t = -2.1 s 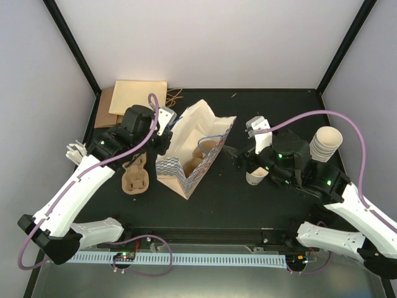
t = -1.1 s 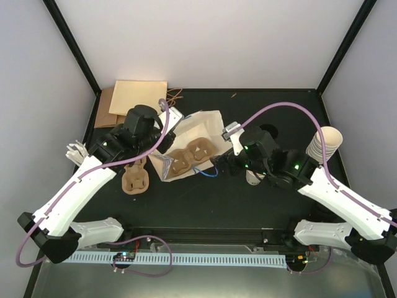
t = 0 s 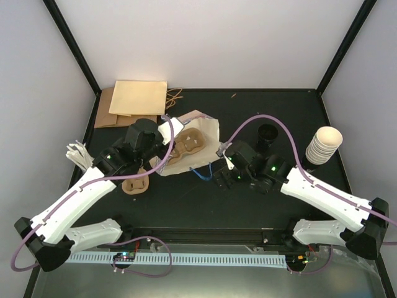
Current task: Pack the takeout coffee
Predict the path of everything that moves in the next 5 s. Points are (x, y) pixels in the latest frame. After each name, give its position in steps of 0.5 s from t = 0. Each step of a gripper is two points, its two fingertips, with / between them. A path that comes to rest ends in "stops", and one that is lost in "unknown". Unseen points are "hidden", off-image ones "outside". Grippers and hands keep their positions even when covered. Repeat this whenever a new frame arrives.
checkered paper bag: (189, 145) (191, 157) (196, 159) (199, 158) (200, 159) (198, 159) (198, 166) (200, 171) (200, 172) (199, 174) (200, 182)
brown pulp cup carrier: (182, 147) (187, 153) (194, 157) (197, 159) (196, 161) (197, 161) (200, 164) (201, 168) stops
robot's left gripper: (172, 131)/(172, 131) (175, 136)/(175, 136) (177, 136)/(177, 136) (178, 130)/(179, 130) (179, 131)/(180, 132) (178, 131)/(178, 132) (179, 135)/(179, 135) (183, 143)/(183, 144) (182, 141)/(182, 141) (183, 142)/(183, 142) (188, 153)/(188, 153)
robot's right gripper: (213, 179)/(233, 166) (221, 191)/(241, 177) (226, 182)/(247, 169) (226, 157)/(247, 145) (205, 151)/(205, 151) (200, 166)/(200, 166) (199, 185)/(199, 185) (195, 175)/(195, 175) (201, 174)/(201, 174) (198, 180)/(198, 180) (199, 181)/(199, 181)

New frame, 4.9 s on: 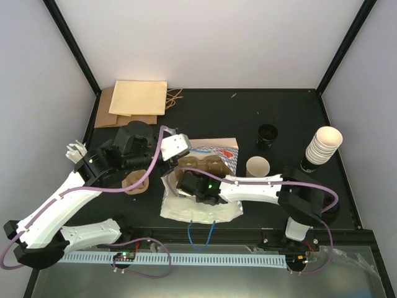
checkered paper bag: (201, 182) (197, 181) (197, 182) (198, 183) (200, 176) (202, 175) (204, 179) (207, 180) (209, 180) (209, 178) (208, 175)
robot's left gripper: (188, 151)/(188, 152) (188, 156)/(188, 157) (186, 154)/(187, 154) (187, 152)/(187, 152) (184, 142)/(185, 142) (182, 146)/(182, 146) (181, 147)/(181, 148) (185, 150)/(185, 150) (186, 152)/(186, 152) (187, 150)/(187, 151) (186, 144)/(186, 144)
robot's right gripper: (201, 182)/(201, 182) (196, 179)/(196, 179) (196, 178)/(196, 178) (198, 184)/(198, 176) (193, 177)/(201, 166) (191, 173)/(205, 163) (190, 174)/(203, 165) (196, 177)/(207, 170) (198, 173)/(207, 167) (196, 166)/(206, 160) (195, 163)/(204, 158)

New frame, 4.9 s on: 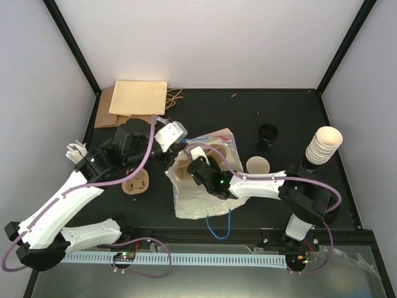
checkered paper bag: (208, 176) (206, 173) (207, 168) (205, 166) (201, 167) (198, 169) (196, 170) (194, 151) (190, 133) stops
brown pulp cup carrier: (201, 163) (200, 162) (202, 166) (205, 178) hidden hidden (202, 178) hidden hidden hidden hidden
robot's left gripper: (186, 144)/(186, 145) (185, 143)/(185, 143) (184, 138)/(185, 138) (179, 136)/(179, 137) (176, 143)/(176, 143) (174, 142)/(174, 143) (172, 141)/(172, 141) (171, 123)/(171, 123) (161, 105)/(162, 105) (147, 101)/(165, 99) (120, 103)/(145, 103)
robot's right gripper: (195, 164)/(205, 158) (193, 162)/(202, 157) (196, 167)/(205, 161) (202, 178)/(210, 171) (201, 187)/(208, 179) (195, 190)/(208, 173) (186, 165)/(202, 147) (216, 108)/(242, 97) (237, 126)/(264, 122) (242, 156)/(267, 153) (242, 161)/(265, 159)

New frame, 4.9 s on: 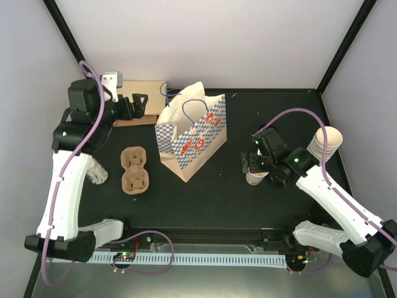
white paper cup: (257, 171) (257, 171) (257, 171) (257, 171) (255, 171) (246, 174) (236, 177) stops
robot's left gripper: (122, 98)/(146, 97) (115, 140)/(139, 139) (118, 143)/(142, 144) (122, 146)/(145, 148) (125, 150)/(147, 151) (126, 150)/(148, 152) (126, 150)/(148, 152) (126, 150)/(148, 152) (126, 150)/(149, 153) (130, 150)/(151, 154) (132, 150)/(153, 154)
robot's right gripper: (242, 161)/(265, 159) (244, 164)/(262, 162) (242, 168)/(257, 166) (244, 168)/(251, 167) (245, 169)/(246, 169) (239, 172)/(239, 172) (227, 176)/(228, 176) (223, 174)/(230, 171) (227, 160)/(253, 154) (262, 160)/(286, 166) (265, 166)/(287, 175)

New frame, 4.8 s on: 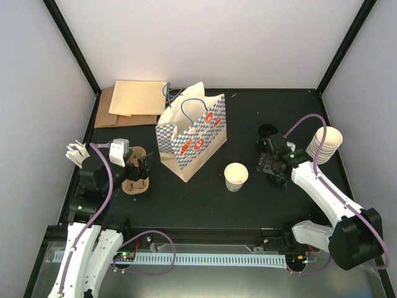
black cup lid: (278, 177) (278, 177) (278, 177) (278, 177) (278, 177) (278, 177) (277, 176) (277, 174) (271, 168) (255, 166) (244, 169)
robot's left gripper: (132, 150)/(153, 155) (133, 150)/(153, 154) (133, 150)/(154, 155) (133, 150)/(154, 155) (133, 150)/(154, 155) (134, 150)/(154, 155) (134, 150)/(154, 155) (134, 150)/(154, 155) (135, 150)/(155, 155) (147, 155)/(164, 162) (174, 165)/(187, 174)
robot's right gripper: (264, 164)/(288, 172) (265, 167)/(287, 177) (266, 166)/(287, 177) (265, 169)/(286, 180) (265, 171)/(285, 181) (267, 172)/(286, 181) (268, 171)/(285, 179) (269, 171)/(285, 178) (268, 165)/(285, 172) (245, 162)/(263, 163) (236, 171)/(253, 169)

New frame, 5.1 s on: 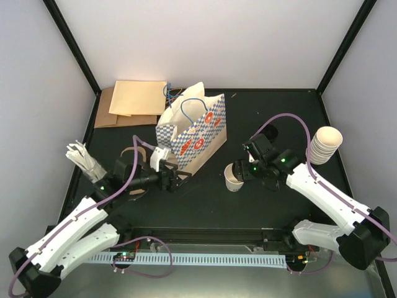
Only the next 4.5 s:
white paper cup: (236, 177) (236, 177) (236, 177) (236, 177) (236, 177) (235, 177) (235, 177) (234, 177) (229, 180) (222, 188)
black cup lid: (243, 170) (239, 172) (239, 173) (237, 172) (237, 172) (236, 173) (235, 173) (234, 173) (229, 177) (222, 184)
robot's left gripper: (177, 167)/(191, 175) (186, 173)/(201, 179) (185, 170)/(203, 174) (186, 167)/(203, 172) (192, 169)/(208, 174) (193, 170)/(209, 175) (198, 171)/(212, 175) (203, 170)/(215, 173) (208, 170)/(218, 171) (202, 167)/(212, 169)
robot's right gripper: (236, 172)/(253, 170) (233, 175)/(250, 172) (233, 176)/(250, 172) (232, 175)/(249, 171) (230, 176)/(247, 171) (228, 177)/(245, 171) (227, 177)/(243, 171) (226, 177)/(242, 171) (223, 179)/(239, 173) (216, 189)/(231, 181)

